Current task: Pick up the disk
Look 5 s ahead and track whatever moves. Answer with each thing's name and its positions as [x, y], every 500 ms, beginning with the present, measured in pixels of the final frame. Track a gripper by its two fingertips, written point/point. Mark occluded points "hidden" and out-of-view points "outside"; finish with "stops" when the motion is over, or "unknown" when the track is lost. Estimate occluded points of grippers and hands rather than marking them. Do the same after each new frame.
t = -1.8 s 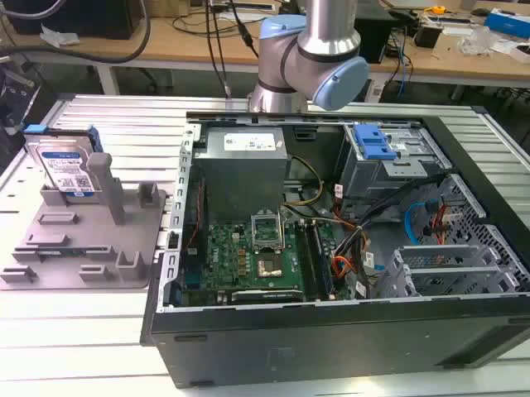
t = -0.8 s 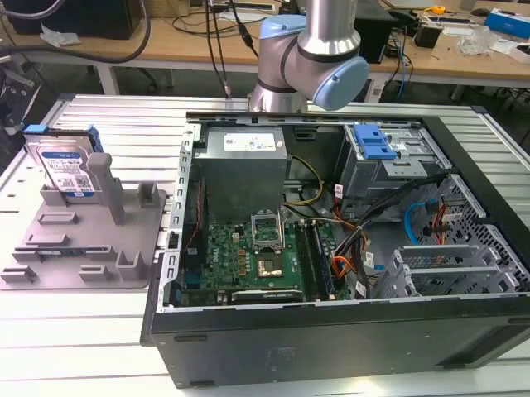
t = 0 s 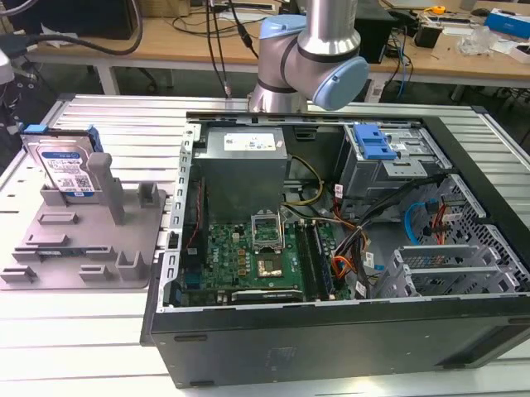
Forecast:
black two-finger gripper: [22, 149]/[28, 127] [22, 149]/[29, 127] [22, 149]/[29, 128] [24, 149]/[31, 129] [26, 149]/[33, 129] [28, 147]/[34, 128] [27, 145]/[35, 127] [26, 143]/[36, 125] [24, 140]/[37, 122] [22, 135]/[39, 119] [20, 131]/[41, 117]

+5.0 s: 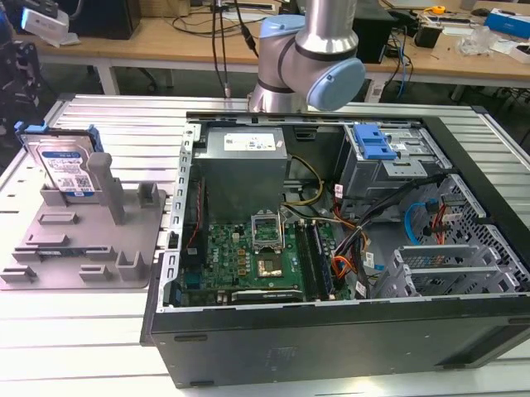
black two-finger gripper: [20, 131]/[41, 117] [23, 128]/[47, 111] [25, 126]/[49, 108] [24, 123]/[48, 105] [23, 125]/[46, 106] [23, 128]/[45, 109] [23, 133]/[45, 114] [27, 139]/[48, 120] [30, 143]/[50, 124] [32, 145]/[51, 126] [33, 147]/[52, 128]

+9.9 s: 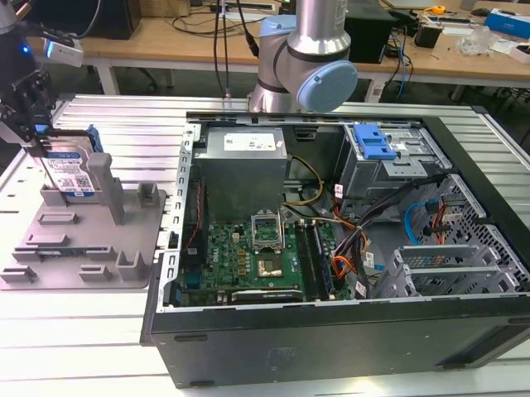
hard drive in blue caddy: [67, 165] [67, 165] [67, 165] [67, 165] [67, 165] [67, 165] [67, 164] [66, 163] [63, 156] [58, 144] [52, 132]
black two-finger gripper: [39, 156]/[53, 139] [39, 156]/[53, 139] [40, 156]/[52, 140] [42, 156]/[49, 144] [42, 156]/[49, 144] [42, 156]/[49, 144] [42, 155]/[49, 143] [41, 154]/[48, 142] [36, 145]/[43, 134] [29, 132]/[36, 121] [21, 118]/[29, 106]

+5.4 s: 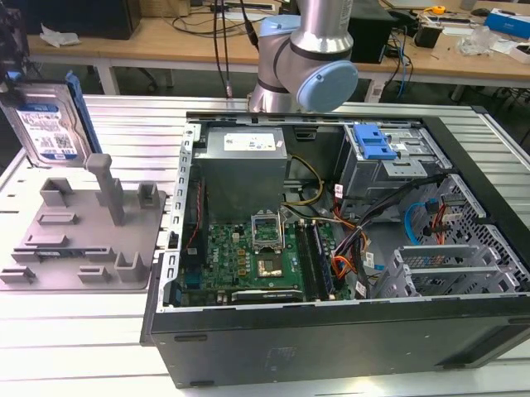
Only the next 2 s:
hard drive in blue caddy: [47, 122] [37, 101] [31, 87] [26, 73] [22, 60]
black two-finger gripper: [14, 106]/[22, 94] [2, 82]/[10, 70] outside outside outside

